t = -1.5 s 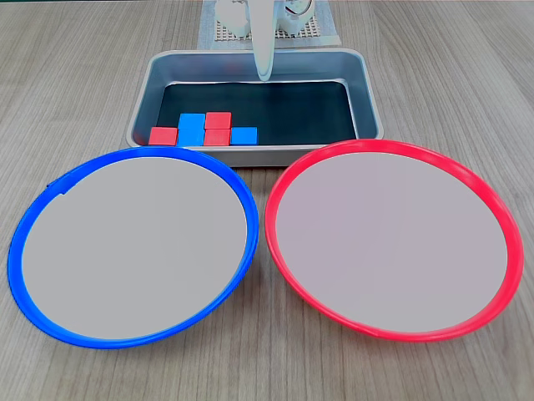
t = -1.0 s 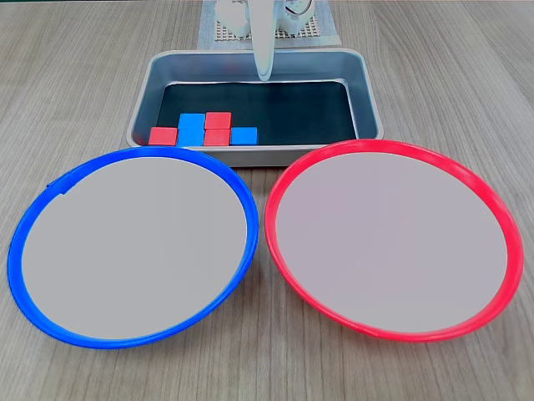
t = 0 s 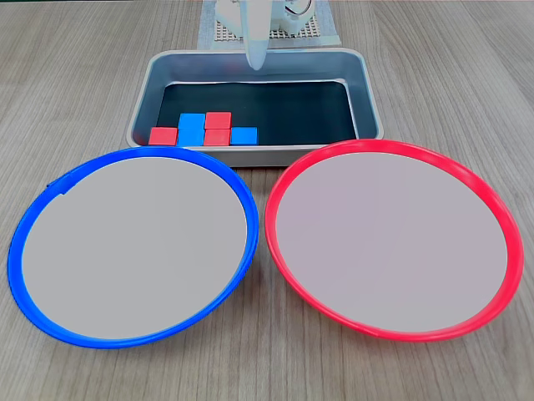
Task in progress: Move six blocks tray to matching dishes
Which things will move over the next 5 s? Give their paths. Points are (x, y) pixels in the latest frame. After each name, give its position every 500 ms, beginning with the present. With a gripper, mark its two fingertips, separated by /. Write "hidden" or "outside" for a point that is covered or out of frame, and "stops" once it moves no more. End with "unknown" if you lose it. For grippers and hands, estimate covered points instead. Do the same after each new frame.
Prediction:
blue block: (244, 140) (254, 129) (264, 118) (272, 109) (270, 106) (261, 92) (192, 150) (131, 275) stops
red block: (219, 126) (216, 126) (214, 125) (212, 124) (212, 124) (213, 124) hidden (214, 124) (214, 124) (211, 125) (218, 114)
blue block: (193, 127) (190, 127) (187, 126) (185, 126) (185, 126) (187, 125) (187, 125) hidden (187, 125) (183, 124) (178, 122)
white robot gripper: (255, 69)/(257, 68) (258, 76)/(261, 77) (261, 84)/(265, 86) (260, 88)/(272, 94) (246, 82)/(285, 99) (246, 94)/(277, 103) (183, 134)/(216, 151) (153, 157)/(184, 166) (203, 77)/(231, 88) (206, 113)/(240, 126) (204, 104)/(237, 117)

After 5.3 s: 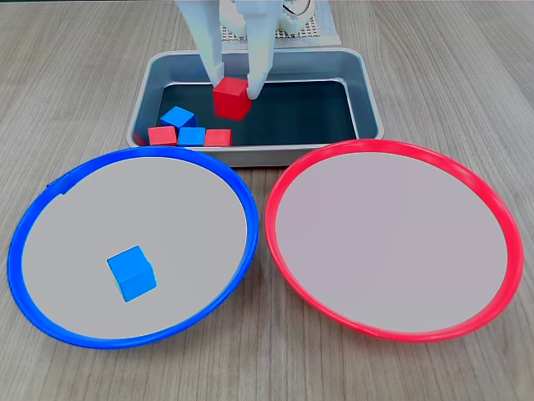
blue block: (132, 273) (132, 273) (132, 273) (132, 273) (132, 273) (132, 273) (131, 278) (134, 284) stops
red block: (233, 99) (344, 225) (382, 282) (379, 286) stops
blue block: (179, 122) (179, 122) (179, 122) (179, 122) (177, 122) (210, 97) (170, 168) (140, 239) (143, 246) stops
blue block: (192, 140) (192, 140) (192, 140) (192, 140) (192, 140) (192, 140) (192, 140) (192, 140) (192, 140) (192, 140) (202, 132)
white robot gripper: (218, 87)/(252, 99) (329, 136)/(383, 143) (269, 92)/(299, 94) (170, 76)/(203, 80) (153, 114)/(198, 121) (192, 100)/(225, 107) (146, 147)/(161, 159) (115, 171)/(120, 180) (173, 117)/(182, 126) (179, 119)/(188, 135) (186, 125)/(196, 143)

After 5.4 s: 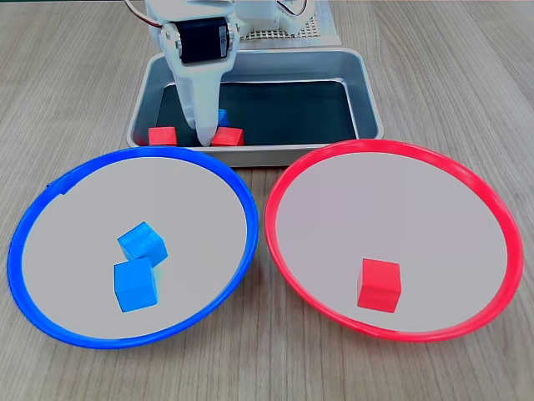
blue block: (213, 123) (214, 126) (238, 93) (176, 228) (185, 243) stops
red block: (228, 140) (254, 140) (254, 140) (254, 140) (254, 140) (255, 140) (279, 115) (340, 140) (383, 202) (395, 240) (395, 240)
white robot gripper: (194, 129)/(205, 146) (205, 117)/(229, 139) (226, 86)/(258, 105) (142, 189)/(192, 210) (186, 142)/(209, 145) (237, 137)/(282, 142) (261, 115)/(299, 117) (321, 138)/(362, 142) (294, 125)/(324, 128) (197, 95)/(221, 96) (129, 130)/(176, 134)

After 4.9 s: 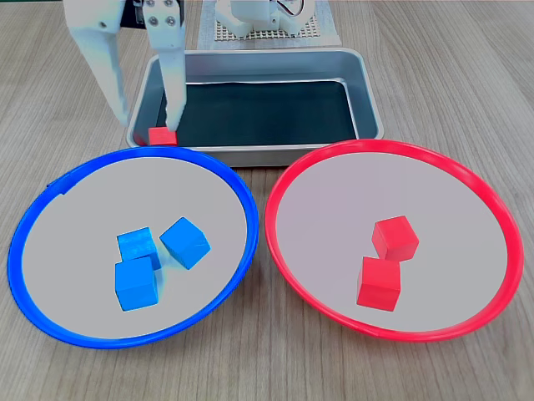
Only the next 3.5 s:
red block: (164, 140) (164, 140) (189, 138) (277, 112) (365, 163) (367, 219) (365, 246) (365, 246)
white robot gripper: (125, 126)/(172, 130) (138, 140)/(188, 144) (167, 146)/(215, 147) (260, 116)/(294, 117) (346, 160)/(389, 172) (303, 103)/(320, 108) (263, 78)/(264, 76) (254, 82)/(254, 77)

